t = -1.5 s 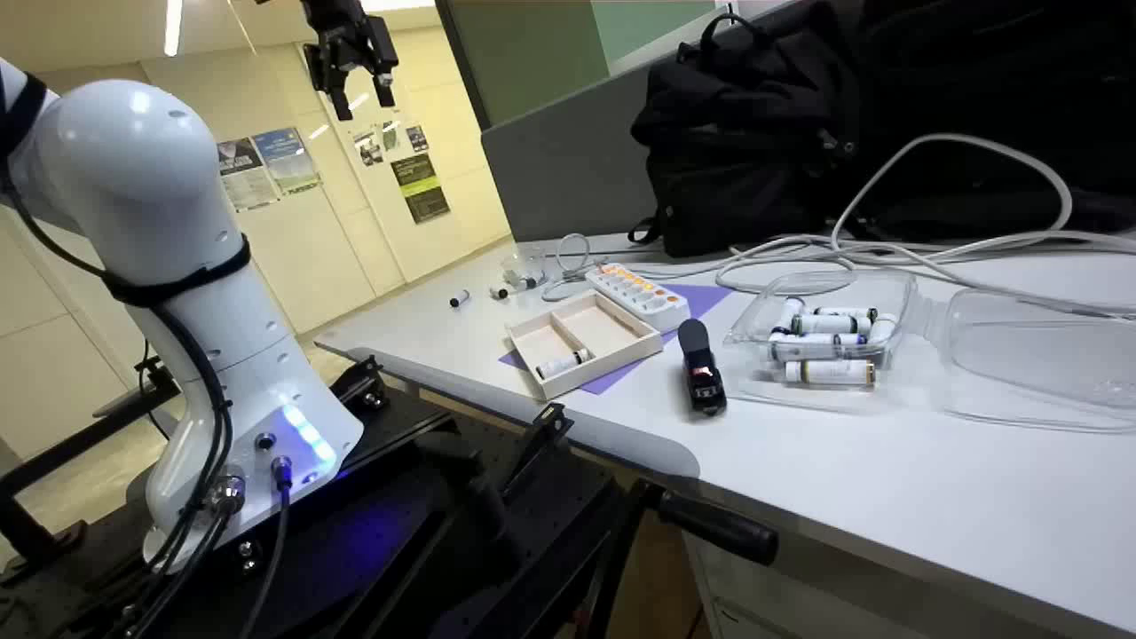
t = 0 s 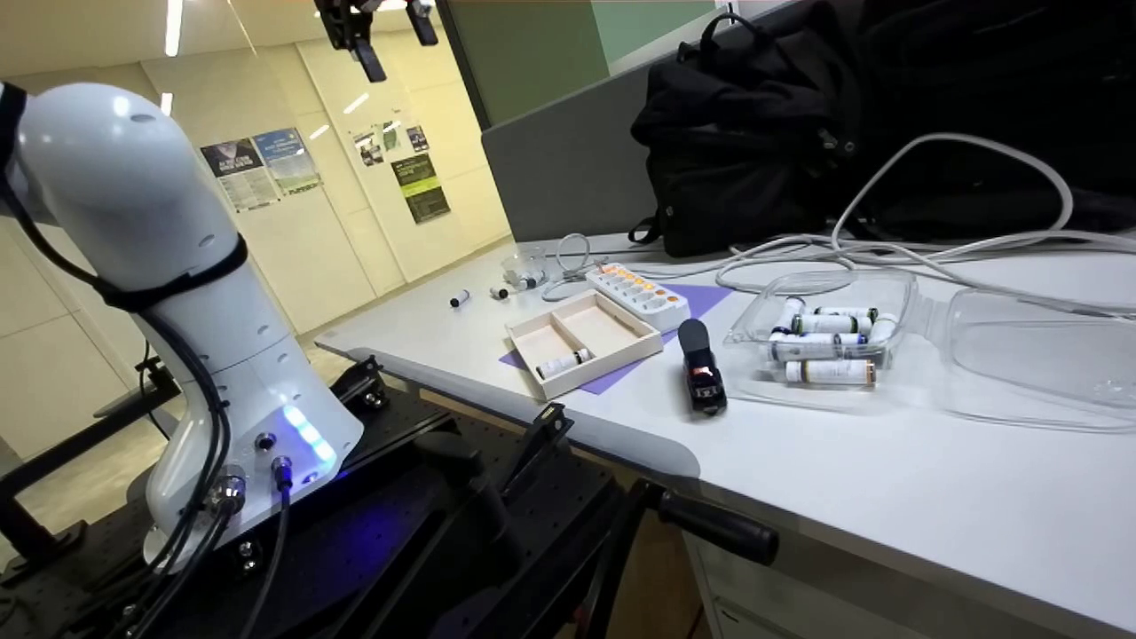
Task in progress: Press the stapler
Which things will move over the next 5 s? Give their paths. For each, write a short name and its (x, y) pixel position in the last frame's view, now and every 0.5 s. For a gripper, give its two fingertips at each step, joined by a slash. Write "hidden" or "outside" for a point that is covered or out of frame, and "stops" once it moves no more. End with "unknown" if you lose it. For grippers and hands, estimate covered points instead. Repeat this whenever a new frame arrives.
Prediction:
black robot gripper: (378, 80)/(430, 44) (435, 104)/(497, 68) (492, 128)/(565, 92) (548, 152)/(633, 114) (589, 162)/(686, 123) (596, 180)/(677, 148) (639, 261)/(646, 259) (690, 310)/(697, 308) (706, 323)/(714, 321) (700, 324)/(707, 323) (697, 327)/(704, 325)

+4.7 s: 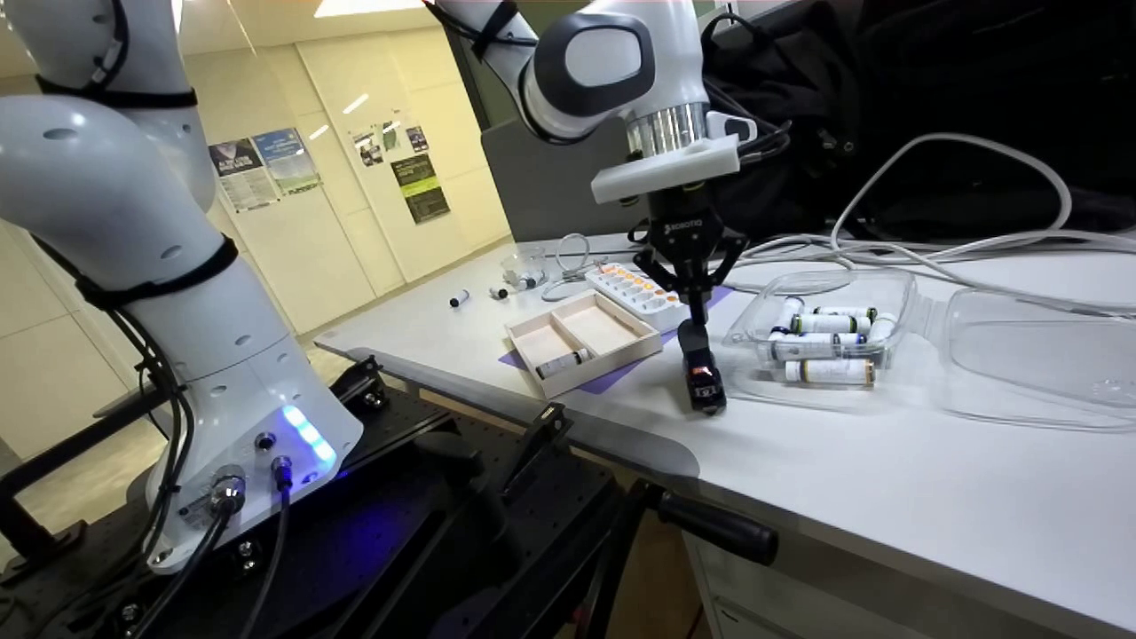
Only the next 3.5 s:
black robot gripper: (698, 325)/(705, 323) (696, 328)/(703, 326) (695, 331)/(702, 329) (694, 334)/(701, 332) (698, 338)/(705, 337) (699, 331)/(706, 330) (698, 312)/(705, 310) (698, 298)/(705, 296)

